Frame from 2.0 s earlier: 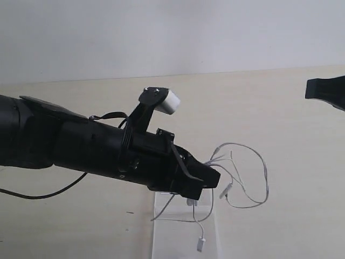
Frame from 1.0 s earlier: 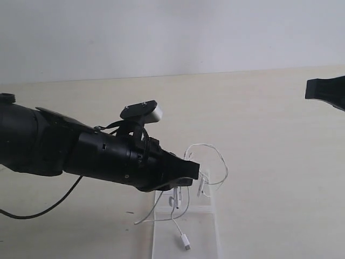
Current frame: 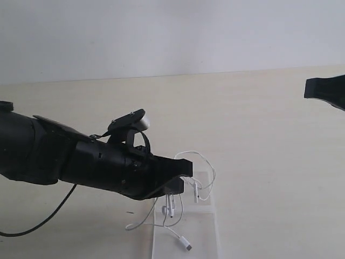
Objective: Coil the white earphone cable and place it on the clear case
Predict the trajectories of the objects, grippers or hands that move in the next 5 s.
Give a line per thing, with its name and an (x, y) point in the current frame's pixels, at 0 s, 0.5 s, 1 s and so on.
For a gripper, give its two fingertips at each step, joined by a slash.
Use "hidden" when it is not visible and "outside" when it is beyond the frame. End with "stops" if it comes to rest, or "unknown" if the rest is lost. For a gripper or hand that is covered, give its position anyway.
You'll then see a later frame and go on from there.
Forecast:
white earphone cable: (177, 201) (181, 202) (181, 203) (179, 205) (176, 207) (179, 208) (180, 208) (180, 208) stops
robot's left gripper: (182, 187)/(183, 187) (193, 195)/(194, 194) (193, 195)/(194, 194) (187, 197)/(200, 192) (180, 202)/(208, 194) (174, 208)/(204, 204) (175, 208)/(205, 206) (165, 208)/(194, 215) (155, 199)/(183, 209) (151, 185)/(168, 193) (121, 154)/(121, 154)

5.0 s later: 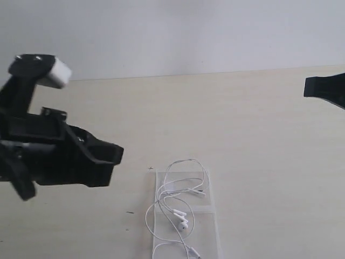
robot's left gripper: (121, 154)/(121, 154) (80, 101)/(80, 101) (34, 108)/(34, 108) outside outside outside outside outside outside outside outside

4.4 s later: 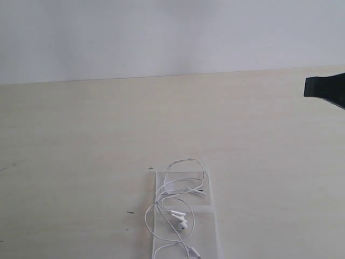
robot's right gripper: (334, 94)/(334, 95) (334, 94)/(334, 95) (336, 92)/(337, 92) outside outside outside outside outside outside outside outside

